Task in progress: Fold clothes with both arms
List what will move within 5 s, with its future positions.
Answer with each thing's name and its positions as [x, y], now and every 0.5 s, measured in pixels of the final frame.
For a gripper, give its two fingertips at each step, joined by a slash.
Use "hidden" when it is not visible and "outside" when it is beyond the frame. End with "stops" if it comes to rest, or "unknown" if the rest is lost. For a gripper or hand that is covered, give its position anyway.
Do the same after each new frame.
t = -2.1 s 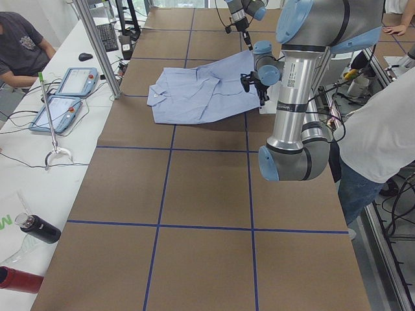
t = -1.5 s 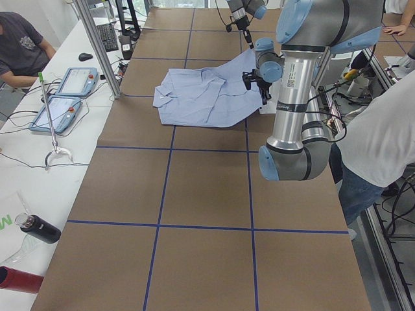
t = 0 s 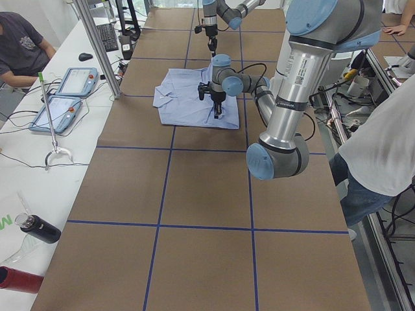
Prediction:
light blue shirt: [198, 98] [196, 98] [195, 98] [193, 98] [191, 96] [189, 95] [187, 95] stops
robot's left gripper: [216, 118]/[216, 118] [210, 122]/[210, 122] [207, 122]/[207, 122] [201, 116]/[201, 116] [189, 111]/[189, 111] [175, 115]/[175, 115] [165, 118]/[165, 118] [163, 121]/[163, 121] [162, 119]/[162, 119] [160, 120]/[160, 118] [158, 122]/[160, 111]
robot's right gripper: [215, 57]/[215, 57] [212, 57]/[213, 57] [210, 57]/[210, 57] [202, 55]/[202, 55] [191, 49]/[191, 49] [181, 53]/[181, 53] [174, 53]/[174, 53] [173, 54]/[173, 54] [172, 55]/[172, 55] [170, 56]/[173, 55] [177, 54]/[182, 50]

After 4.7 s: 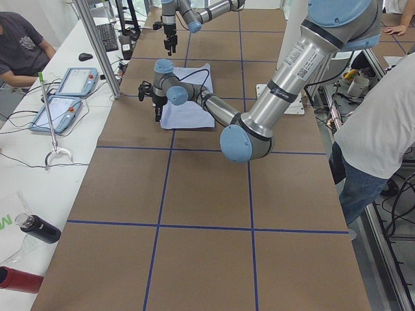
light blue shirt: [185, 98] [185, 98] [185, 98] [185, 98] [185, 98] [185, 98] [185, 97] [196, 91] [211, 82] [217, 80] [221, 79]
robot's left gripper: [158, 121]/[159, 116] [159, 121]/[161, 108] [162, 115]/[163, 102] [162, 114]/[164, 101] [162, 114]/[164, 101] [163, 114]/[164, 101] [163, 114]/[164, 102] [165, 112]/[166, 99] [165, 110]/[166, 98] [166, 110]/[167, 98] [185, 107]/[186, 94]
robot's right gripper: [172, 56]/[175, 53] [183, 54]/[187, 51] [204, 63]/[207, 59] [209, 68]/[211, 63] [206, 69]/[209, 64] [206, 70]/[208, 66] [208, 67]/[208, 67] [221, 59]/[221, 59] [242, 54]/[242, 54] [261, 53]/[261, 53] [248, 54]/[250, 51]

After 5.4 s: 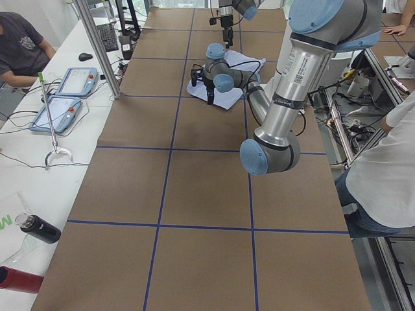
light blue shirt: [224, 78] [224, 78] [224, 78] [224, 78] [224, 78] [223, 79] [217, 83] [210, 87] [203, 90] [196, 93] [192, 95]
robot's left gripper: [209, 104]/[208, 91] [220, 110]/[219, 97] [225, 112]/[224, 101] [228, 110]/[228, 102] [228, 112]/[228, 104] [228, 107]/[228, 105] [216, 103]/[216, 103] [184, 105]/[184, 105] [161, 105]/[161, 105] [152, 103]/[152, 103] [150, 106]/[151, 98]
robot's right gripper: [228, 49]/[232, 46] [218, 41]/[221, 41] [216, 41]/[220, 40] [216, 41]/[220, 41] [216, 41]/[219, 41] [216, 42]/[219, 41] [215, 41]/[219, 41] [215, 41]/[218, 40] [214, 40]/[218, 40] [213, 41]/[217, 40] [209, 46]/[211, 45]

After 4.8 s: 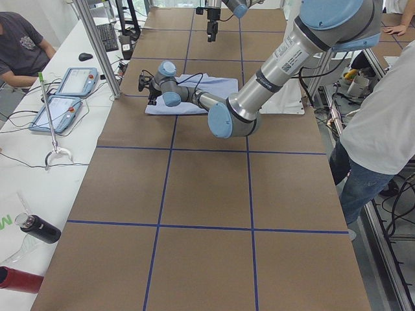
robot's left gripper: [150, 104]/[150, 100] [157, 109]/[157, 95] [168, 110]/[169, 96] [170, 112]/[171, 98] [170, 115]/[170, 101] [169, 116]/[170, 102] [170, 115]/[171, 101] [171, 115]/[172, 101] [172, 114]/[172, 100] [181, 109]/[181, 94] [210, 108]/[209, 94]
robot's right gripper: [210, 43]/[214, 42] [208, 55]/[209, 52] [206, 71]/[205, 64] [201, 81]/[200, 73] [202, 81]/[200, 71] [205, 83]/[202, 73] [205, 84]/[202, 74] [200, 77]/[197, 67] [195, 67]/[191, 58] [197, 61]/[195, 53] [209, 57]/[209, 52]

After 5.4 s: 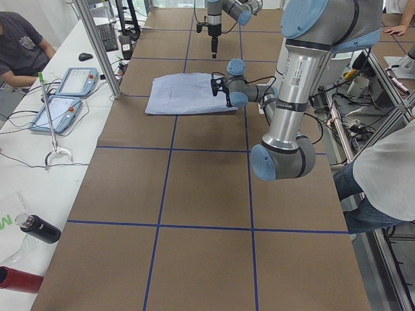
robot's left gripper: [227, 106]/[225, 93] [238, 109]/[236, 98] [238, 111]/[236, 102] [236, 111]/[235, 105] [234, 108]/[234, 107] [231, 107]/[231, 106] [230, 106]/[230, 106] stops
robot's right gripper: [215, 59]/[216, 54] [217, 59]/[218, 54] [217, 59]/[219, 54] [219, 61]/[221, 55] [220, 61]/[222, 56] [226, 70]/[229, 64] [232, 80]/[238, 73] [233, 84]/[239, 78] [232, 88]/[239, 81] stops

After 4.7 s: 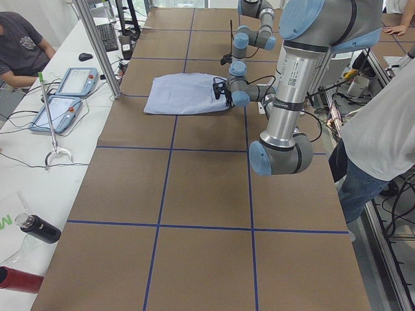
light blue shirt: [189, 95] [189, 95] [189, 95] [189, 95] [195, 94] [200, 93] [205, 93] [212, 95] [218, 97] [220, 99] [217, 100]
robot's left gripper: [227, 105]/[227, 105] [228, 106]/[227, 105] [227, 106]/[227, 106] [227, 106]/[227, 106] [227, 105]/[227, 105] [230, 102]/[230, 102] [244, 92]/[244, 92] [263, 83]/[263, 83] [257, 81]/[257, 81] [233, 90]/[233, 90] [215, 100]/[215, 100]
robot's right gripper: [232, 89]/[239, 82] [231, 90]/[238, 83] [232, 90]/[237, 85] [233, 89]/[235, 87] [233, 87]/[234, 87] [238, 81]/[239, 80] [248, 73]/[248, 73] [256, 61]/[257, 60] [247, 60]/[247, 59] [225, 69]/[225, 69] [210, 79]/[210, 79]

